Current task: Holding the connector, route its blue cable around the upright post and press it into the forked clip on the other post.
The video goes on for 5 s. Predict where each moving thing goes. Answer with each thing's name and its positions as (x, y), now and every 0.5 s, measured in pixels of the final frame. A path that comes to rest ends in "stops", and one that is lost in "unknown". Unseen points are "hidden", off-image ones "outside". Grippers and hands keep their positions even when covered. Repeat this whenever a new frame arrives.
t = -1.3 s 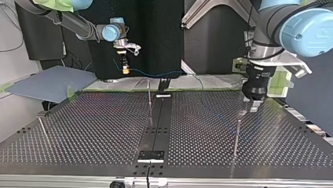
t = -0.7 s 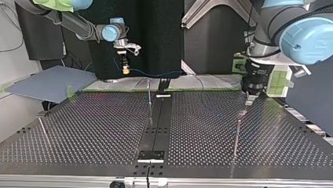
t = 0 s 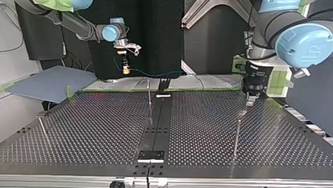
robot's left gripper: (249, 98) (251, 97) (260, 93) (260, 93) (256, 99) (239, 95) (230, 94) (217, 97) (200, 102) (208, 108) (219, 107)

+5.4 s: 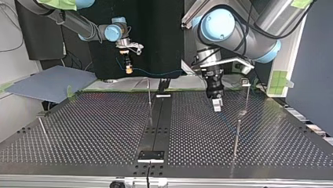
robot's left gripper: (218, 107) (217, 111) (219, 116) (221, 117) (215, 112) (210, 105) (206, 101) (203, 94) (204, 91) (206, 86) (202, 84)

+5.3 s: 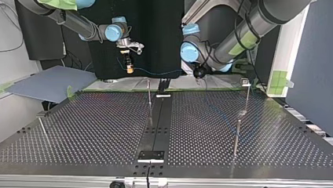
robot's left gripper: (201, 81) (195, 79) (185, 76) (181, 73) (177, 73) (175, 72) (182, 71) (187, 72) (182, 75) (175, 76) (168, 72)

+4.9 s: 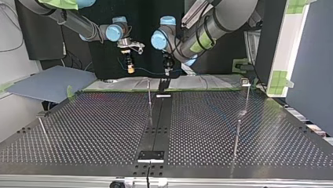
robot's left gripper: (169, 72) (168, 74) (166, 71) (163, 72) (164, 72) (169, 75) (170, 77) (171, 77) stops

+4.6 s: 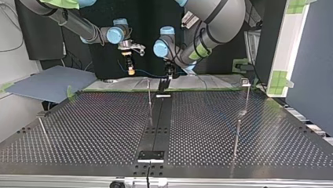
blue cable with connector: (206, 95) (205, 95) (204, 95) (203, 94) (200, 94) (198, 93) (197, 93) (196, 93) (196, 94) (198, 96) (199, 96)
robot's left gripper: (170, 78) (171, 79) (169, 77) (166, 75) (164, 75) (160, 73) (158, 72) (157, 73) (159, 75) (159, 79) (159, 80)
robot's right gripper: (132, 71) (131, 71) (130, 72) (130, 73) (126, 75) (124, 76) (121, 76) (120, 77) (119, 81) stops

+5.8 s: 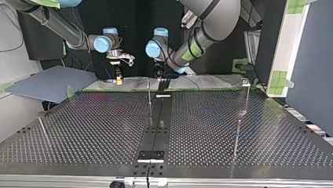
robot's left gripper: (159, 81) (160, 82) (159, 83) (159, 85) (158, 88) (158, 91) (159, 91) (161, 88) (159, 85) (159, 82) (154, 79)
robot's right gripper: (120, 80) (119, 81) (118, 82) (118, 82) (116, 84) stops

